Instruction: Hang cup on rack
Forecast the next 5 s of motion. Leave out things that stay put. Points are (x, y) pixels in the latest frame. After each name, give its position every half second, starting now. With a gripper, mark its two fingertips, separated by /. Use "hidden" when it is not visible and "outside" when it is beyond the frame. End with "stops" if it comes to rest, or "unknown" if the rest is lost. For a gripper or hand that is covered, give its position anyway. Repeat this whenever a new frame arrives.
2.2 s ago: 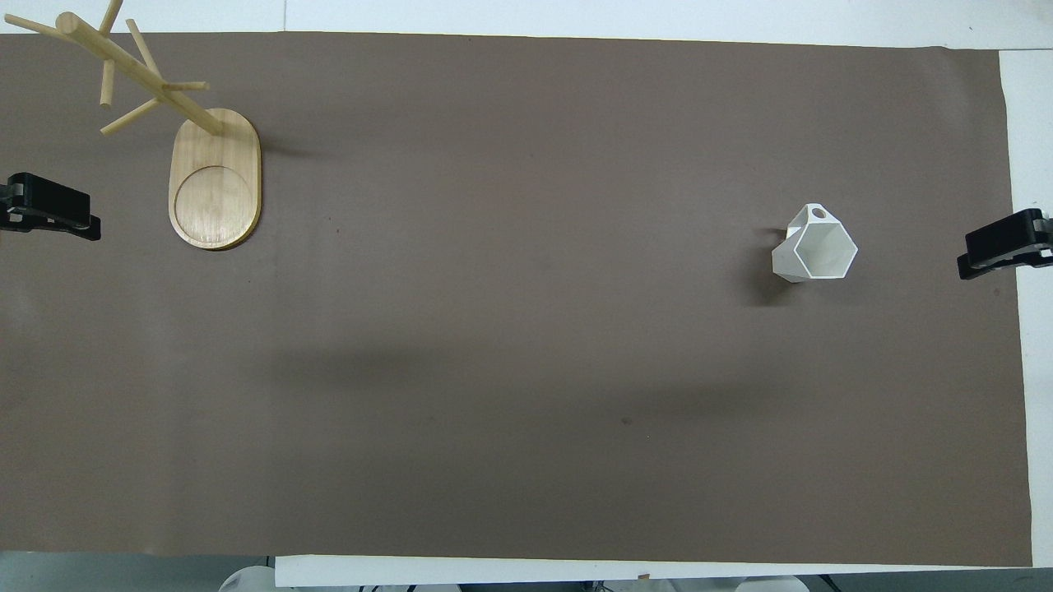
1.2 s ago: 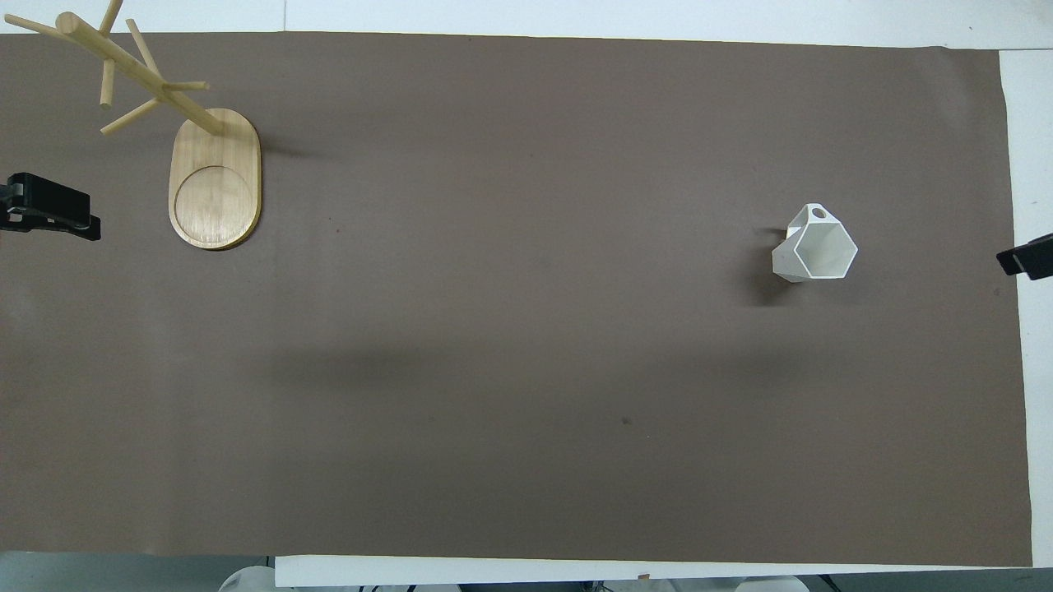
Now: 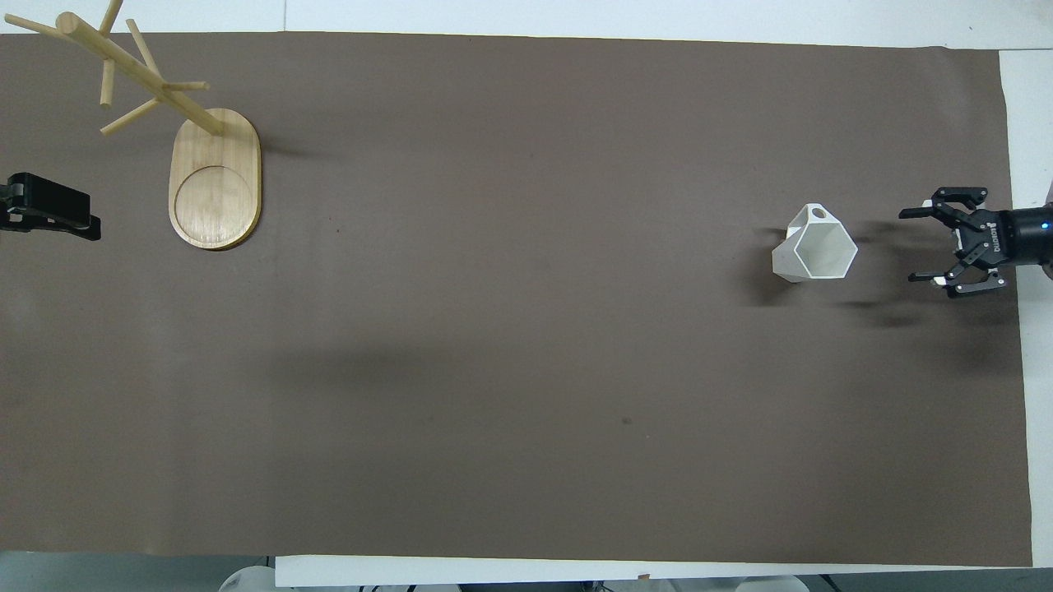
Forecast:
white hexagonal cup: (814, 245) (814, 245) (810, 245) (810, 245) (806, 249) (801, 253) (783, 247) (694, 222) (545, 183) (498, 186) (466, 203)
robot's left gripper: (87, 228)/outside (87, 228)/outside (87, 228)/outside (87, 228)/outside (87, 228)/outside (87, 228)/outside (82, 227)/outside (211, 213)/(123, 233) (386, 191)/(317, 226) (447, 169)/(384, 206) (469, 180)/(406, 214)
robot's right gripper: (904, 214)/(914, 273) (852, 208)/(858, 267) (812, 213)/(817, 270) (806, 229)/(811, 287) (791, 236)/(798, 292) (772, 241)/(781, 298) (758, 244)/(765, 289) (672, 191)/(680, 241) (528, 174)/(527, 226) (486, 177)/(480, 227) (456, 188)/(446, 237)

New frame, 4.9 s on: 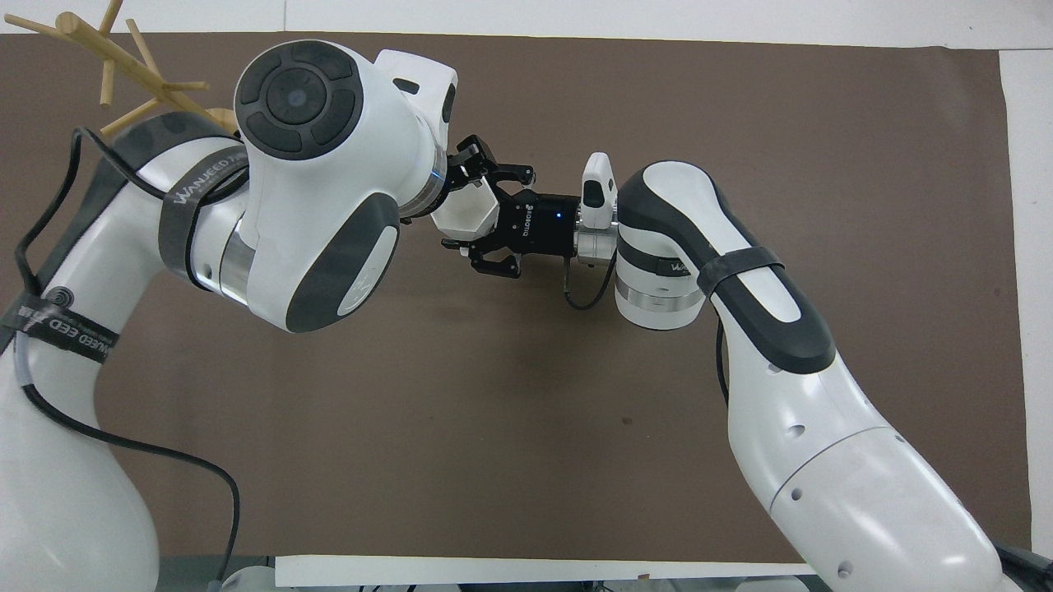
white hexagonal cup: (466, 204) (471, 196) (471, 196) (468, 190) (440, 165) (367, 132) (309, 142) (265, 128) (241, 119) (222, 115) (209, 107)
robot's left gripper: (470, 178)/(406, 213) (461, 194)/(408, 223) (441, 210)/(433, 214) (440, 210)/(438, 212) (422, 192)/(420, 194) (337, 151)/(335, 153) (283, 170)/(282, 171) (244, 153)/(243, 155) (216, 144)/(215, 146) (187, 146)/(186, 148) (176, 146)/(166, 165)
robot's right gripper: (454, 189)/(444, 239) (458, 186)/(449, 235) (457, 186)/(448, 235) (464, 178)/(451, 236) (503, 153)/(489, 216) (649, 125)/(642, 191) (745, 143)/(738, 214) (829, 147)/(808, 214) (913, 166)/(860, 217) outside/(964, 246) outside/(962, 279)

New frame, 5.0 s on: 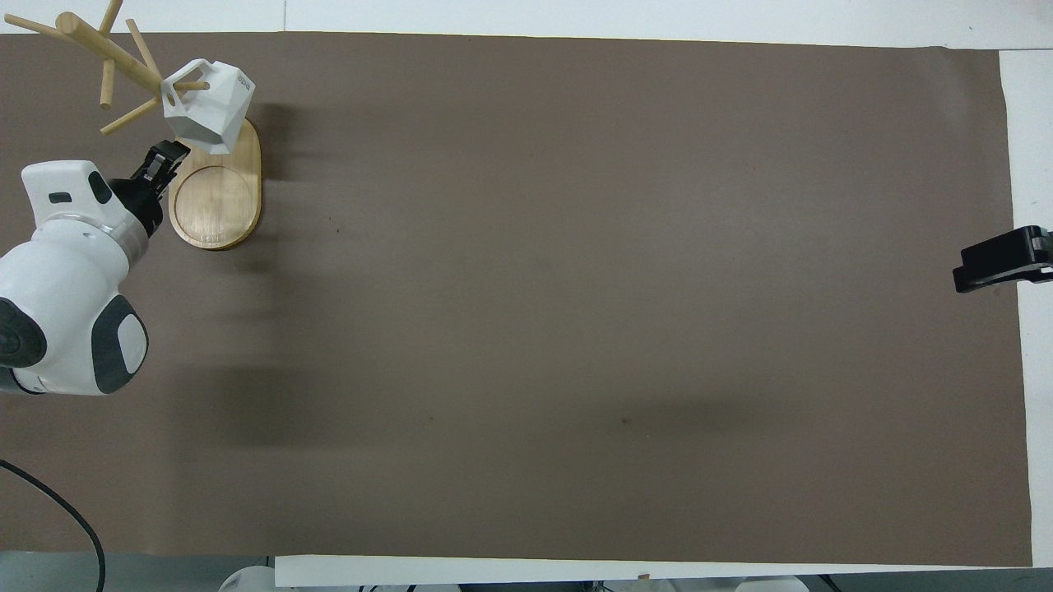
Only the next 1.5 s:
robot's left gripper: (176, 146)/(166, 165) (159, 155)/(126, 206) (73, 214)/outside (65, 199)/outside
robot's right gripper: outside/(962, 279) (1051, 288)/(954, 289) (1044, 291)/(947, 292) (1044, 291)/(947, 292)

